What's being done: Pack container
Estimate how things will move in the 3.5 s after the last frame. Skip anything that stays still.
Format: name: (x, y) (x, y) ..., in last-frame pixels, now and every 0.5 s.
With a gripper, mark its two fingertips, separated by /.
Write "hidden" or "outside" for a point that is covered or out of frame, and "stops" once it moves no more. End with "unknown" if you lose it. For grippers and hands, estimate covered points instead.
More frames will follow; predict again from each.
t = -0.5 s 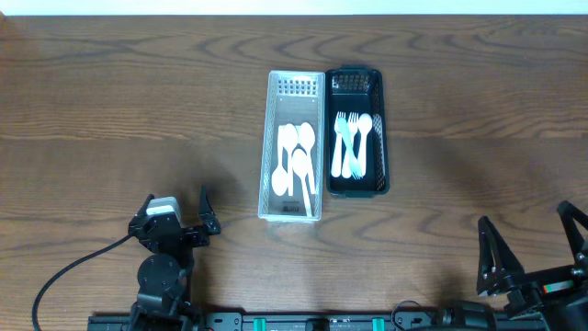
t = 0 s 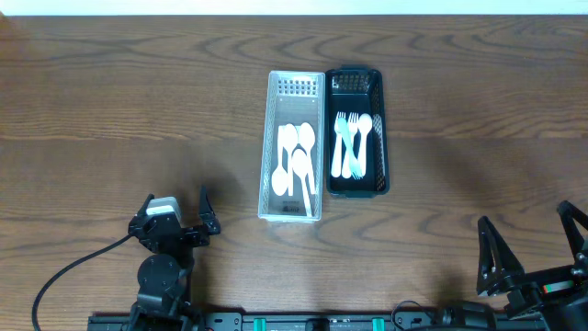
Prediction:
robot's right gripper: (483, 217)/(559, 202) (481, 212)/(554, 199) (448, 190)/(503, 185) (431, 214)/(480, 208) (425, 217)/(472, 212) stops

